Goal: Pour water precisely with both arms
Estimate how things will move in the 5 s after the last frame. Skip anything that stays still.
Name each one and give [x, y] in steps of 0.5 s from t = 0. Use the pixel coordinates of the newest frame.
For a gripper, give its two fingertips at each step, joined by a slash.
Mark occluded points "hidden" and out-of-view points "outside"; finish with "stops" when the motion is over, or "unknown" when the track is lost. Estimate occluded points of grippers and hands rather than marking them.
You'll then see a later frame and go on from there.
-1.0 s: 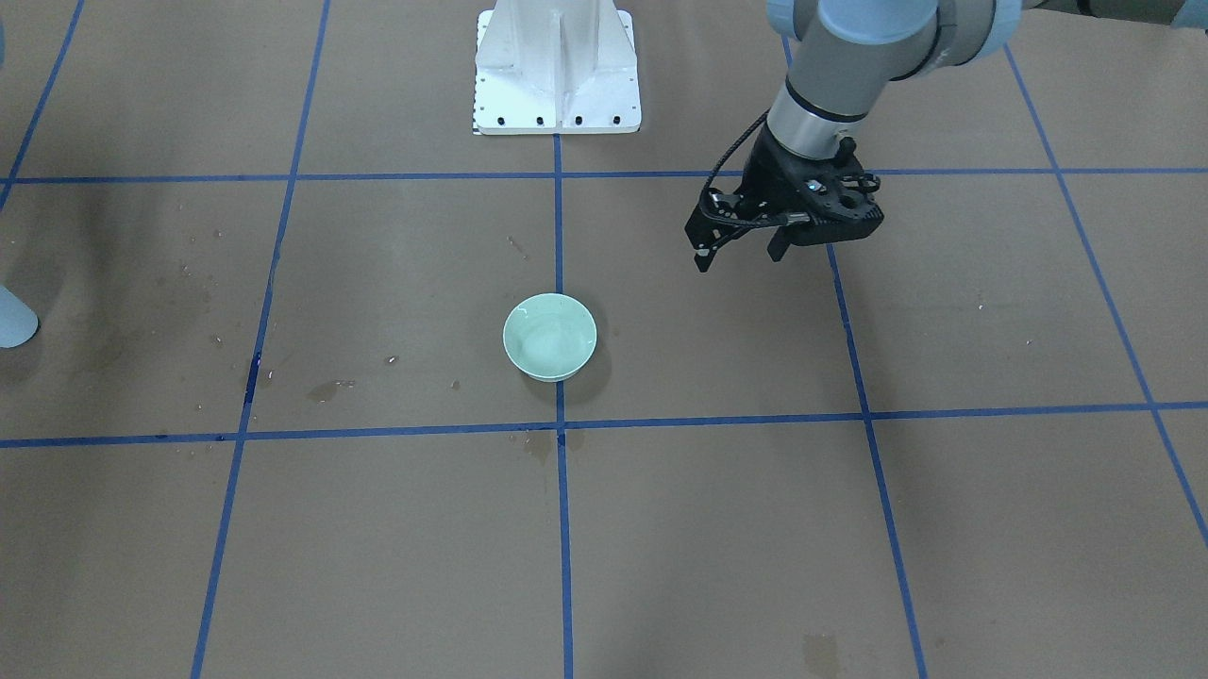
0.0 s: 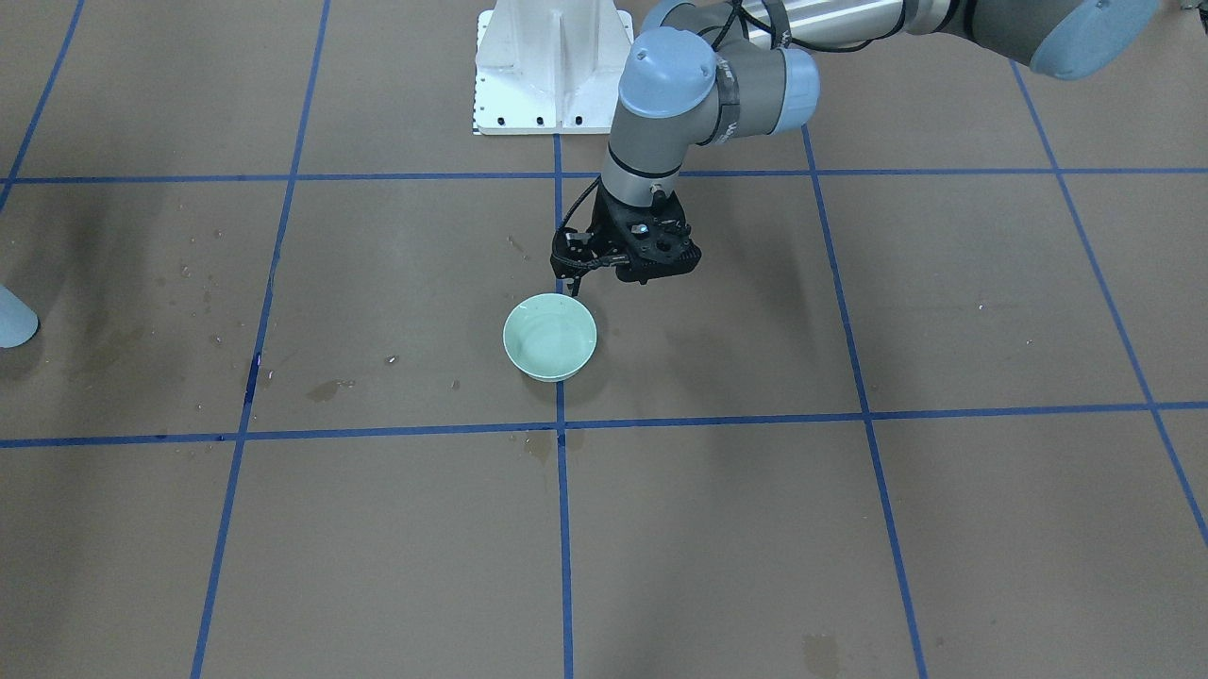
pale green bowl: [549, 338] [549, 338] [549, 338] [549, 338] [550, 338] [551, 338] [594, 334] [750, 322] [907, 310] [1035, 307] [1055, 317]
robot's left gripper: [639, 280]/[576, 289] [619, 300]/[556, 310] [614, 317]/[561, 326] [604, 331]/[568, 336] [593, 333]/[581, 335] [585, 330]/[583, 331] [609, 333]/[608, 333] [749, 328]/[747, 328] [946, 313]/[945, 313] [1073, 310]/[1071, 310] [1097, 328]/[1096, 328]

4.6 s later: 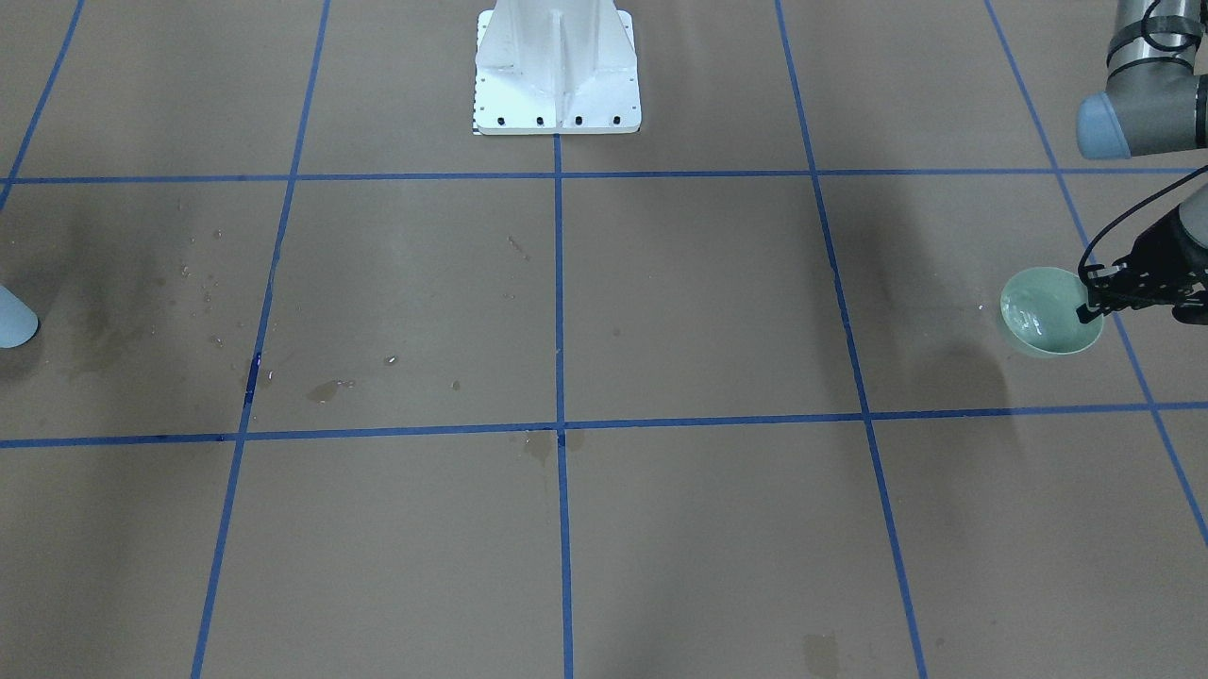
robot's left gripper: [1083, 317]/[1082, 317] [1098, 329]/[1097, 329] [1101, 329]/[1099, 329] [1103, 332]/[1101, 332] [1115, 335]/[1089, 333] [1157, 341]/[1094, 336] [1190, 328]/[1116, 324] outside outside stops

